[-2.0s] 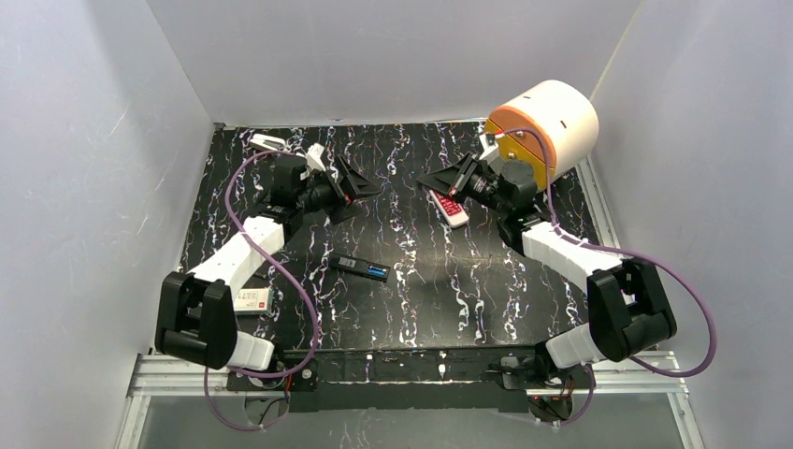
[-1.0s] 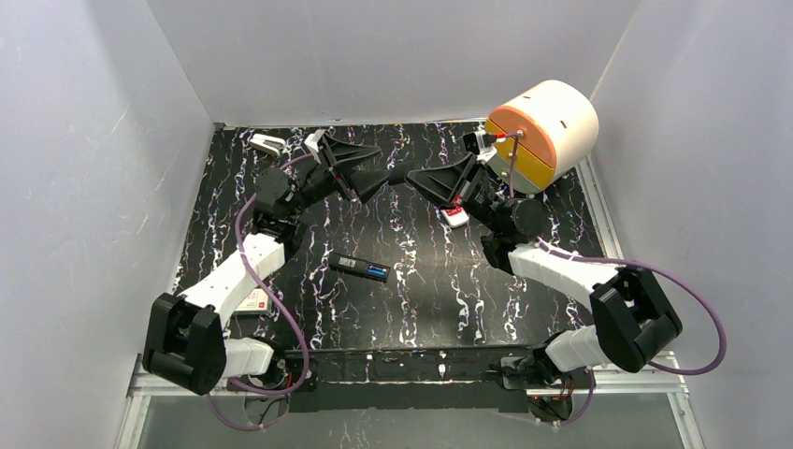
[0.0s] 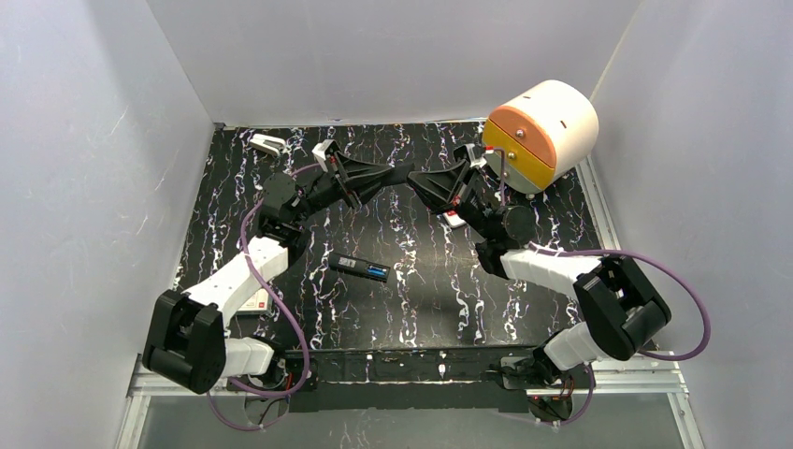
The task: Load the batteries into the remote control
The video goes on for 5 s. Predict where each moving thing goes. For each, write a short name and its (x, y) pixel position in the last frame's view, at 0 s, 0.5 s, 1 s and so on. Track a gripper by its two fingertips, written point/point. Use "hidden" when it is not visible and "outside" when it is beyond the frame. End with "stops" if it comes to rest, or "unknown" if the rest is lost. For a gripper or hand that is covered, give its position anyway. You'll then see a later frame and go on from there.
black battery cover: (399, 175) (399, 181) (394, 198) (388, 220) (387, 223) (386, 226) (385, 236) (385, 251) hidden hidden hidden
left gripper: (394, 167)/(392, 176) (394, 171)/(389, 180) (392, 187)/(387, 193) (389, 209)/(384, 214) (389, 211)/(384, 216) (388, 214)/(383, 219) (376, 221)/(366, 231) (355, 231)/(336, 250) (338, 242)/(315, 261) (330, 248)/(308, 264) (328, 247)/(306, 264)
right gripper: (409, 172)/(408, 179) (419, 191)/(408, 202) (422, 195)/(430, 206) (412, 217)/(432, 234) (392, 234)/(414, 250) (388, 239)/(411, 253) (385, 244)/(406, 258) (379, 253)/(400, 266) (372, 259)/(394, 273) (367, 264)/(391, 277) (365, 266)/(390, 280)

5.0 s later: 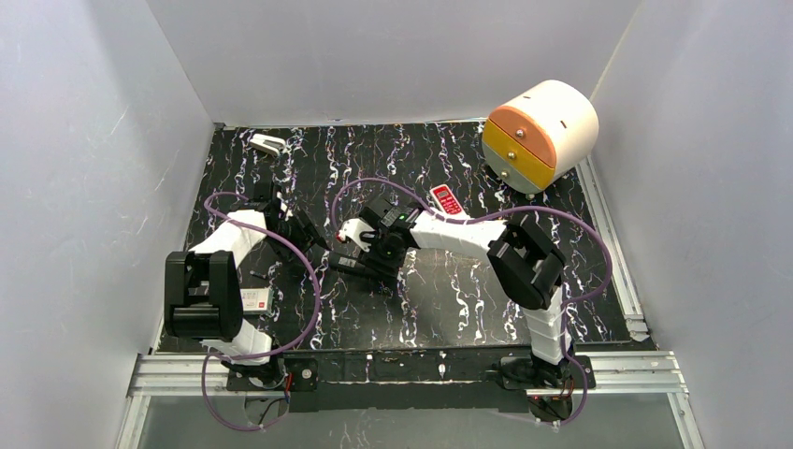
left gripper: (328, 247)/(306, 264) (327, 249)/(306, 266) (328, 252)/(307, 268) (329, 253)/(307, 269) (330, 254)/(308, 269) (331, 253)/(309, 269) (335, 255)/(316, 269) (340, 258)/(326, 268) (354, 261)/(342, 271) (368, 264)/(359, 275) (368, 263)/(359, 275)
right gripper: (365, 267)/(390, 280) (363, 264)/(389, 279) (361, 263)/(389, 278) (360, 263)/(389, 278) (357, 263)/(388, 280) (352, 258)/(384, 277) (365, 264)/(387, 279) (383, 275)/(393, 285) stops

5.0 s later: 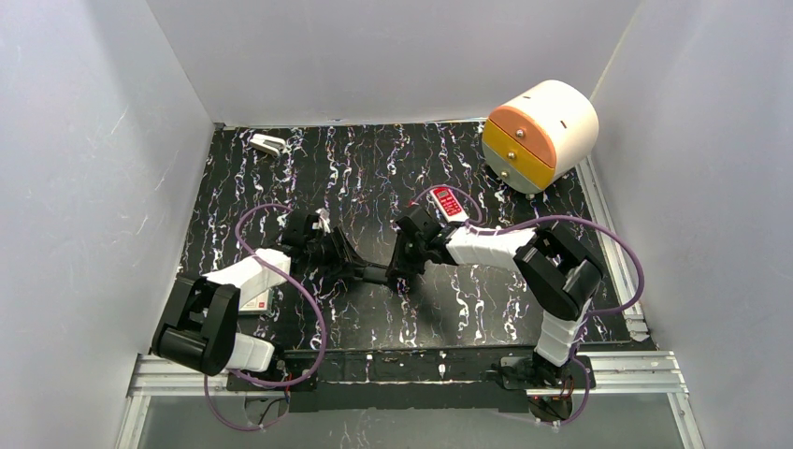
left gripper: (368, 263)/(359, 275) (360, 257)/(347, 268) (343, 246)/(323, 260) (323, 238)/(300, 256) (315, 235)/(293, 256) (315, 236)/(292, 256) (316, 237)/(292, 256) (316, 237)/(293, 256) (317, 238)/(294, 258) (310, 240)/(288, 261) (305, 241)/(284, 263)
right gripper: (388, 273)/(395, 282) (383, 260)/(393, 264) (366, 254)/(388, 268) (355, 262)/(384, 280) (352, 271)/(383, 284) (348, 271)/(381, 285) (346, 268)/(379, 281) (347, 262)/(379, 277) (347, 248)/(379, 270) (356, 224)/(378, 239) (390, 199)/(402, 205)

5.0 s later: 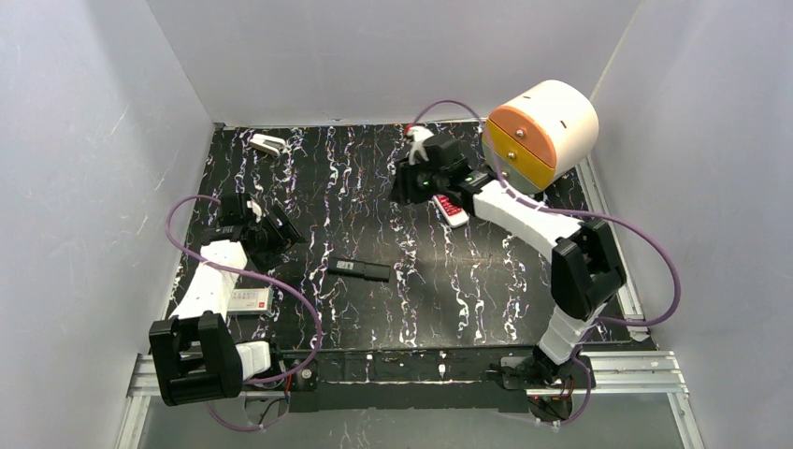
left gripper: (305, 241)/(284, 263) (311, 244)/(289, 265) (318, 248)/(294, 268) (321, 248)/(297, 268) (322, 248)/(299, 269) (323, 250)/(299, 271) (323, 253)/(300, 273) (323, 253)/(300, 273) (323, 254)/(300, 274) (326, 255)/(303, 277) (330, 256)/(309, 280)
right gripper: (390, 198)/(403, 205) (385, 232)/(400, 243) (380, 266)/(398, 281) (375, 273)/(396, 286) (371, 276)/(394, 288) (368, 280)/(392, 291) (366, 284)/(388, 294) (365, 283)/(387, 293) (365, 279)/(387, 290) (372, 275)/(392, 287) (380, 275)/(396, 286)

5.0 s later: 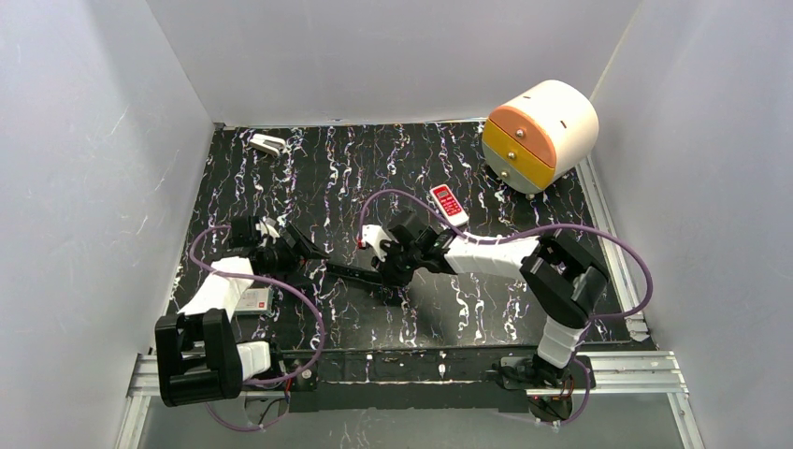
black remote control: (356, 273) (356, 263) (361, 258) (366, 254) (368, 253) hidden hidden (370, 251) stops
black battery cover: (373, 278) hidden hidden hidden hidden hidden hidden hidden (368, 239) (366, 239) (364, 233)
left gripper: (330, 257)/(309, 280) (339, 248)/(323, 275) (350, 239)/(337, 267) (360, 232)/(344, 259) (354, 230)/(342, 258) (319, 234)/(297, 255) (314, 239)/(290, 258) (323, 235)/(301, 259) (345, 225)/(334, 241) (359, 234)/(354, 242) (362, 235)/(360, 241)
right gripper: (380, 275)/(396, 287) (378, 271)/(395, 284) (374, 272)/(393, 287) (375, 270)/(398, 285) (369, 270)/(392, 287) (357, 273)/(379, 289) (356, 271)/(378, 287) (357, 263)/(377, 278) (371, 245)/(379, 253) (372, 242)/(377, 248) (368, 240)/(373, 245)

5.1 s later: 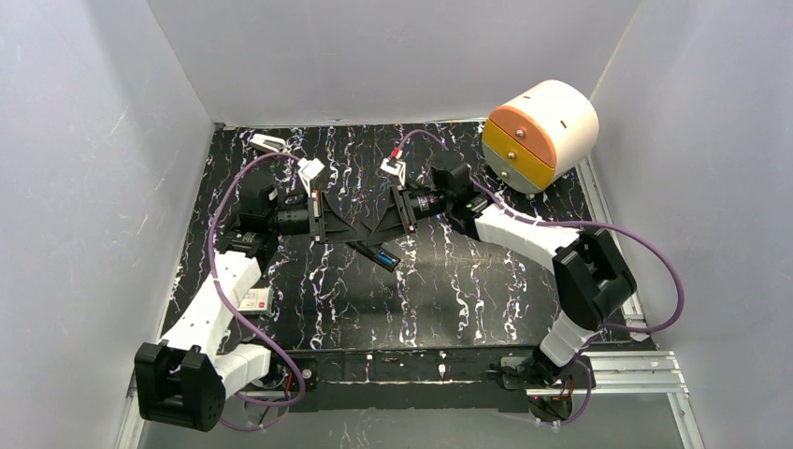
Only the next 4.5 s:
black battery cover: (363, 231) (367, 216) (366, 209) (365, 208) (371, 217) (395, 247) (392, 257) (396, 257) (398, 251) (393, 249)
left gripper: (362, 233)/(359, 239) (367, 212)/(362, 217) (367, 204)/(362, 210) (367, 203)/(362, 210) (368, 204)/(355, 220) (355, 222)/(332, 238) (355, 214)/(336, 225) (357, 230)/(345, 242) stops
right gripper: (367, 238)/(372, 244) (378, 216)/(385, 227) (375, 208)/(380, 218) (374, 205)/(379, 216) (381, 213)/(386, 223) (401, 242)/(405, 250) (397, 253)/(403, 262) (401, 252)/(407, 262) stops

